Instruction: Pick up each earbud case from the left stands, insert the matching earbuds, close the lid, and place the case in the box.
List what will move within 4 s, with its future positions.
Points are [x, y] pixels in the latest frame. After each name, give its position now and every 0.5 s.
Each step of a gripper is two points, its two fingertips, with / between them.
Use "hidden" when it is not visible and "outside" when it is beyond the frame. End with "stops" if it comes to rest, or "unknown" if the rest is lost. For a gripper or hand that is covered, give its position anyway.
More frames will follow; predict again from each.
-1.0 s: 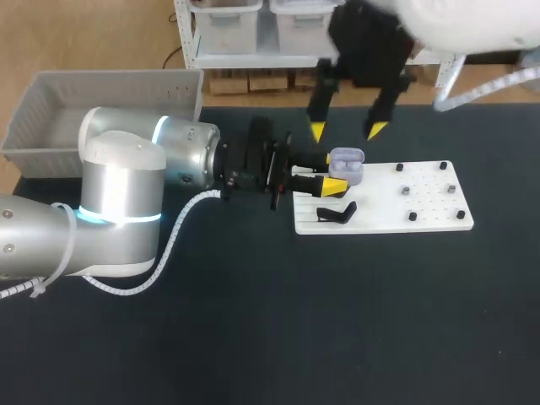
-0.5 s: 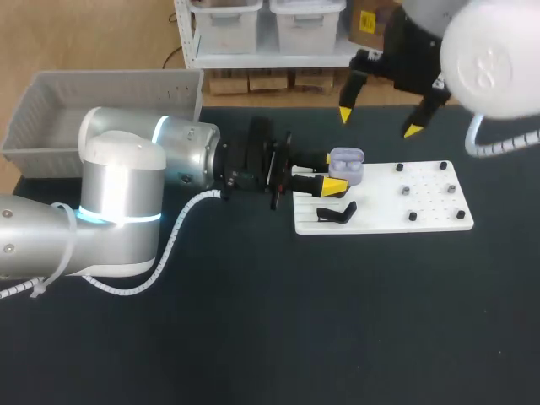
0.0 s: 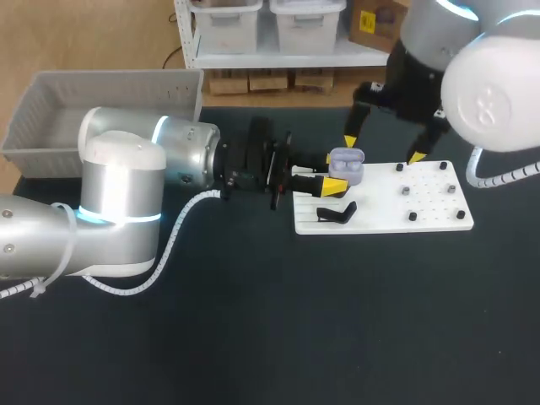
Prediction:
lavender earbud case: [346, 168] [346, 168] [346, 168] [346, 168] [346, 168] [346, 168] [346, 170] [337, 165] [290, 130]
robot's left gripper: [347, 171]/[346, 183] [347, 171]/[346, 183] [347, 171]/[346, 184] [347, 171]/[346, 183] [347, 171]/[346, 183] [347, 171]/[346, 183] [347, 171]/[346, 183] [347, 171]/[346, 183] [301, 130]/[301, 142]
robot's right gripper: [354, 149]/[408, 162] [353, 156]/[408, 171] [353, 143]/[408, 158] [359, 127]/[414, 143] [358, 137]/[411, 152] [354, 153]/[408, 165] [351, 158]/[406, 172] [354, 132]/[409, 144] [393, 125]/[448, 145]

